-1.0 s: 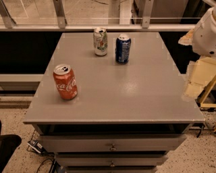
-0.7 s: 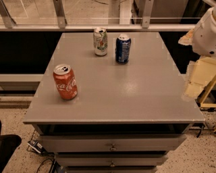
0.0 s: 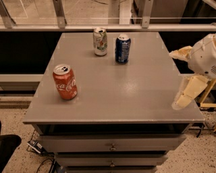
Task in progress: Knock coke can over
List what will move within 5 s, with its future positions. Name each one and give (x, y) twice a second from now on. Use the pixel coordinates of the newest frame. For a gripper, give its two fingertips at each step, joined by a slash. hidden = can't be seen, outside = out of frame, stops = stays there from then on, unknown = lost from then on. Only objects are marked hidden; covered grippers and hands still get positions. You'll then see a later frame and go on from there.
robot gripper: (170, 54)/(174, 107) (157, 61)/(158, 113) (148, 58)/(147, 112) (140, 55)/(136, 110) (128, 54)/(120, 107) (116, 53)/(104, 105) (102, 53)/(88, 103) (92, 56)/(78, 103) (82, 59)/(68, 103) (66, 67)/(56, 94) (59, 71)/(52, 88)

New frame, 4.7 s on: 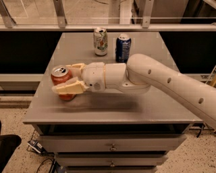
red coke can: (63, 83) (62, 84) (62, 83) (63, 82) (64, 77) (65, 72) (69, 76) (73, 84) (74, 87) stops
robot gripper: (60, 70)/(53, 89) (58, 71)/(52, 87) (57, 71)/(51, 86) (57, 70)/(53, 85) (58, 68)/(55, 83) (59, 65)/(56, 79) (63, 70)/(61, 85) (68, 80)/(67, 95) (70, 84)/(70, 100) stops

